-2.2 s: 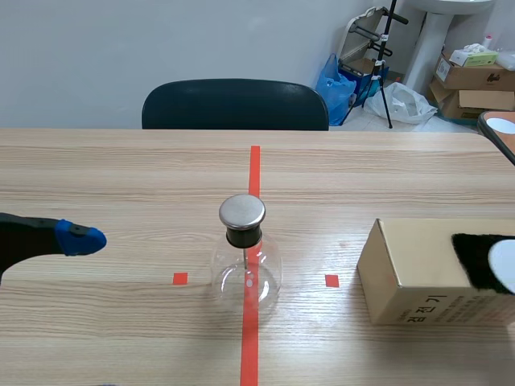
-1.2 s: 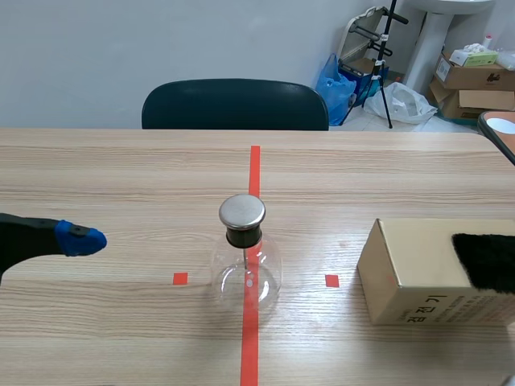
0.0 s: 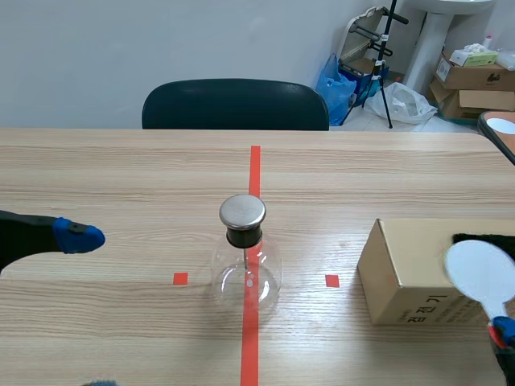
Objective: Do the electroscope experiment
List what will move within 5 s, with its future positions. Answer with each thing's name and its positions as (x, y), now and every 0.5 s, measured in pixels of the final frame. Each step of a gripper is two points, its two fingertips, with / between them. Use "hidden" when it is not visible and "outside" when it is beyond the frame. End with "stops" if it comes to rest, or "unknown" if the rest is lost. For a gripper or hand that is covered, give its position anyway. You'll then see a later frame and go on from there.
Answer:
white round paddle: (484, 277) (513, 272) (504, 274) (499, 275) (501, 275) (495, 276) (511, 273) (507, 270) (513, 259) (513, 187) (472, 144)
robot's right gripper: (500, 335)/(501, 334) outside (505, 334)/(506, 333) outside (509, 333)/(510, 332) outside (510, 333)/(511, 332) outside outside outside (480, 187)/(481, 186)

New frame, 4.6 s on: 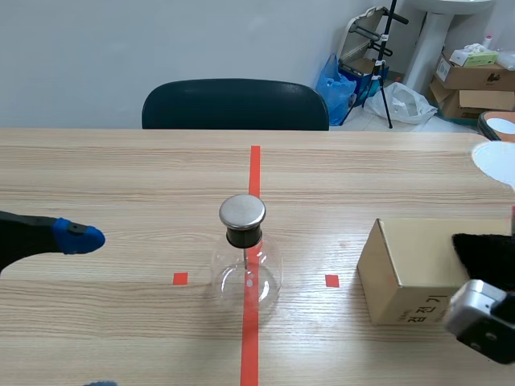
white round paddle: (513, 170) (462, 138) (422, 121) (370, 140) (346, 167) (346, 177) (344, 187) stops
robot's left gripper: (102, 249)/(109, 383) (103, 251)/(109, 381) (105, 296)/(105, 296) (147, 296)/(147, 296) (193, 274)/(193, 274) stops
robot's right gripper: outside (466, 178)/(467, 176) (420, 161)/(421, 160) (360, 185)/(360, 183) (344, 206)/(344, 205) (345, 214)/(345, 213) (344, 226)/(344, 225) stops

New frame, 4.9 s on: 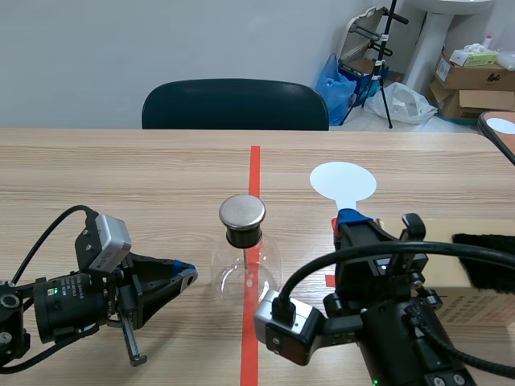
white round paddle: (344, 187) (344, 187) (344, 187) (344, 187) (331, 190) (274, 202) (239, 215) (239, 215) (252, 211) (316, 192) (372, 186)
robot's right gripper: (344, 226)/(344, 225) (344, 226)/(344, 225) (344, 226)/(344, 225) (344, 226)/(344, 225) (344, 226)/(344, 225) (282, 245)/(282, 244) (256, 259)/(256, 258) (257, 258)/(257, 257) (260, 256)/(260, 255) (323, 230)/(323, 229) (374, 223)/(375, 222)

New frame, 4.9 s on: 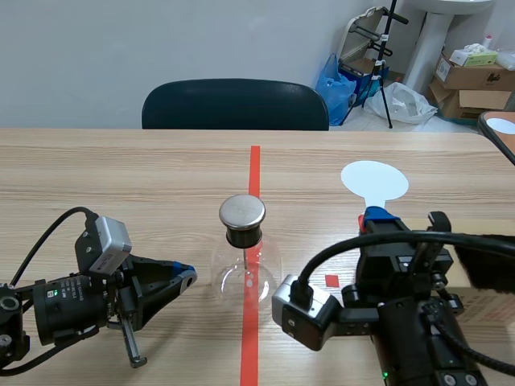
white round paddle: (375, 186) (360, 186) (324, 191) (267, 204) (250, 211) (262, 206) (275, 201) (323, 192) (370, 186) (377, 186) (376, 186)
robot's right gripper: (370, 223)/(370, 222) (375, 223)/(376, 222) (330, 229)/(330, 228) (271, 250)/(271, 249) (261, 256)/(261, 255) (261, 256)/(261, 255) (265, 253)/(265, 252) (334, 228)/(334, 227) (371, 223)/(371, 222) stops

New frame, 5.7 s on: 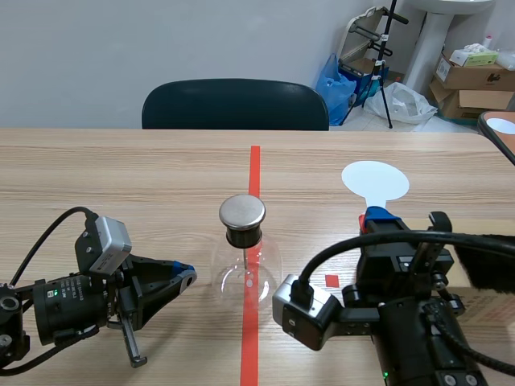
white round paddle: (375, 186) (375, 186) (375, 186) (375, 186) (375, 186) (375, 186) (360, 187) (300, 195) (253, 209) stops
robot's right gripper: (371, 223)/(371, 222) (371, 223)/(371, 222) (371, 223)/(371, 222) (371, 223)/(371, 222) (371, 223)/(371, 222) (371, 223)/(371, 222) (360, 224)/(361, 223) (304, 236)/(304, 235) (266, 253)/(266, 252) stops

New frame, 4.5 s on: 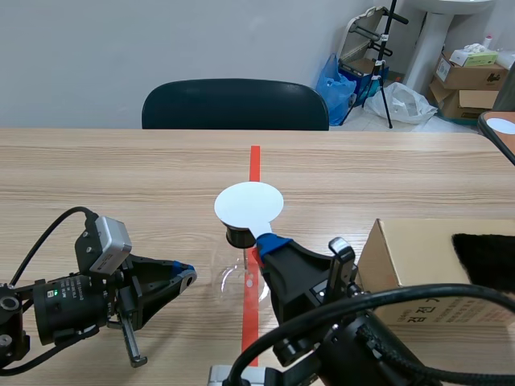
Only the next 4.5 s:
white round paddle: (250, 211) (250, 211) (250, 211) (250, 211) (250, 211) (250, 211) (250, 211) (253, 209) (279, 201) (337, 188)
robot's right gripper: (266, 253)/(266, 252) (266, 253)/(266, 252) (266, 253)/(266, 252) (266, 253)/(266, 252) (266, 253)/(266, 252) (266, 253)/(266, 252) (266, 253)/(266, 252) (266, 253)/(266, 252) (291, 241)/(291, 240) (349, 225)/(350, 224)

